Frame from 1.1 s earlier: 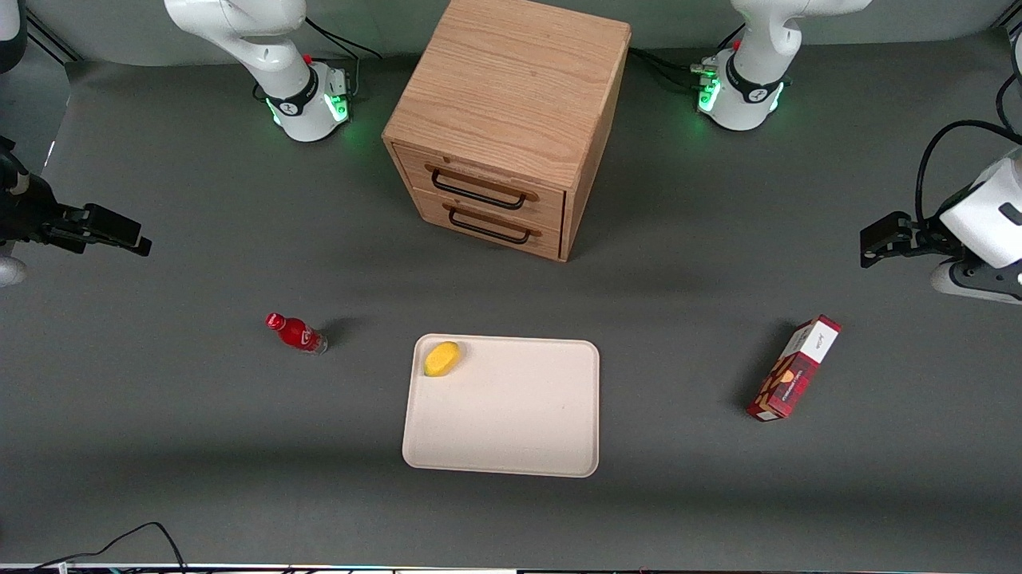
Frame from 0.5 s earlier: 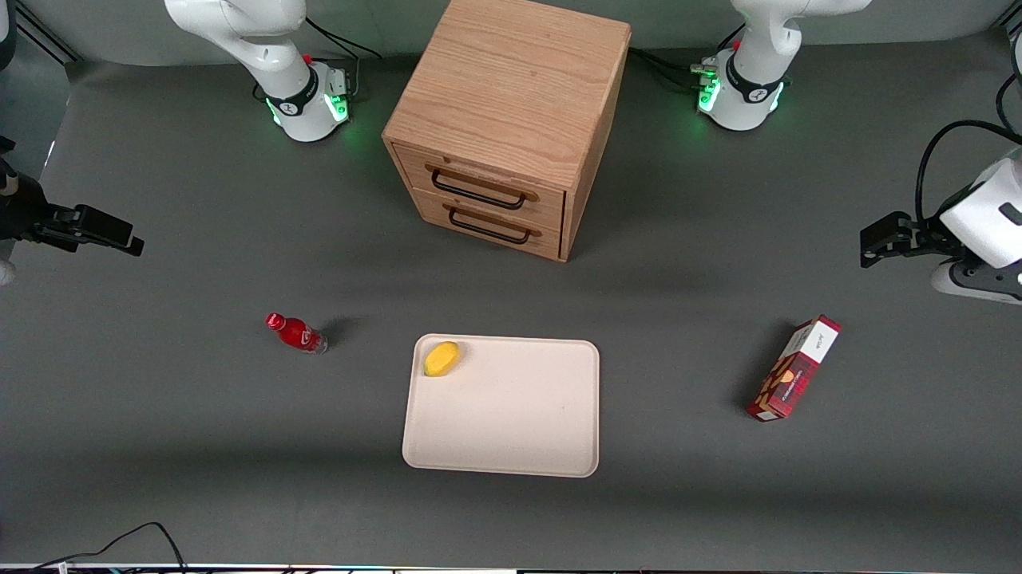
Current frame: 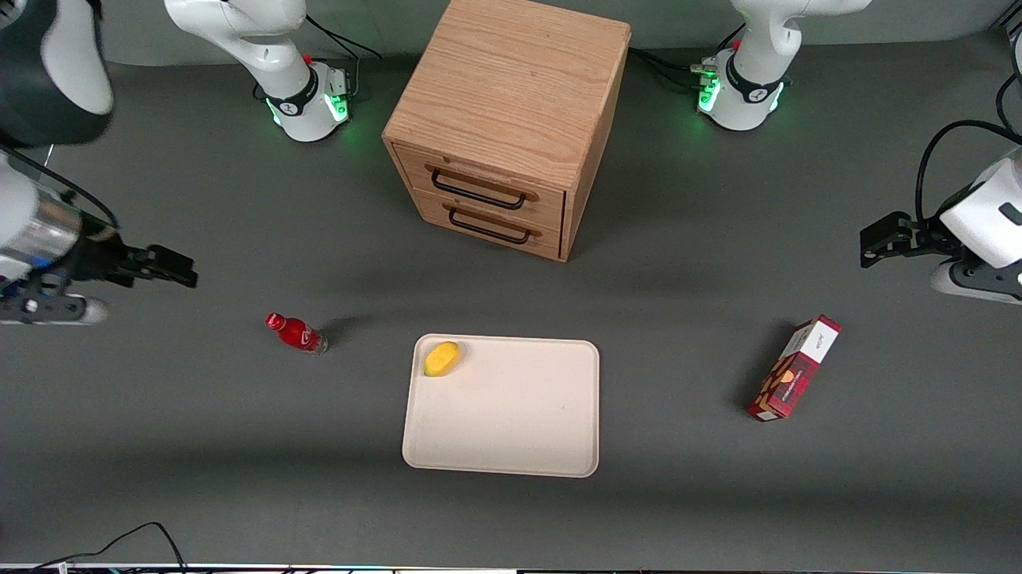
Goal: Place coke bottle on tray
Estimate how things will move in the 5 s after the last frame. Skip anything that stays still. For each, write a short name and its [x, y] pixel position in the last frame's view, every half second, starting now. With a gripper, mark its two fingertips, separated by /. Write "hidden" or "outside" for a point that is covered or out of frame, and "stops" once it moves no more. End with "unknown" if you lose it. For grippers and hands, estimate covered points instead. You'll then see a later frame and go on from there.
red coke bottle: [297, 333] [297, 333] [297, 333] [297, 333] [297, 333] [294, 332] [268, 318] [257, 313] [263, 318] [287, 335] [366, 389]
gripper: [135, 281]/[192, 281] [204, 317]/[254, 315] [241, 322]/[287, 320] [246, 321]/[291, 318] [260, 319]/[296, 316] [273, 320]/[287, 318] [264, 317]/[278, 316] [173, 261]/[193, 259] [150, 244]/[170, 243] [260, 319]/[279, 317] [344, 382]/[361, 378]

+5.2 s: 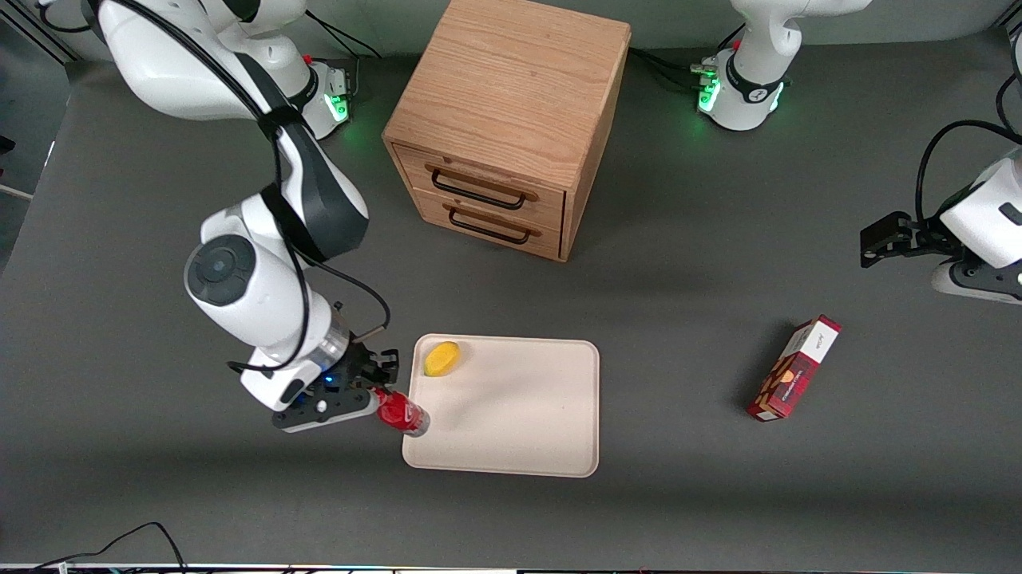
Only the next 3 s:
red coke bottle: [401, 413] [420, 419] [440, 426] stops
gripper: [372, 393]/[389, 389] [405, 407]/[421, 403] [410, 409]/[431, 404] [390, 415]/[439, 403] [282, 374]/[336, 370] [136, 286]/[195, 288] [98, 238]/[160, 243]

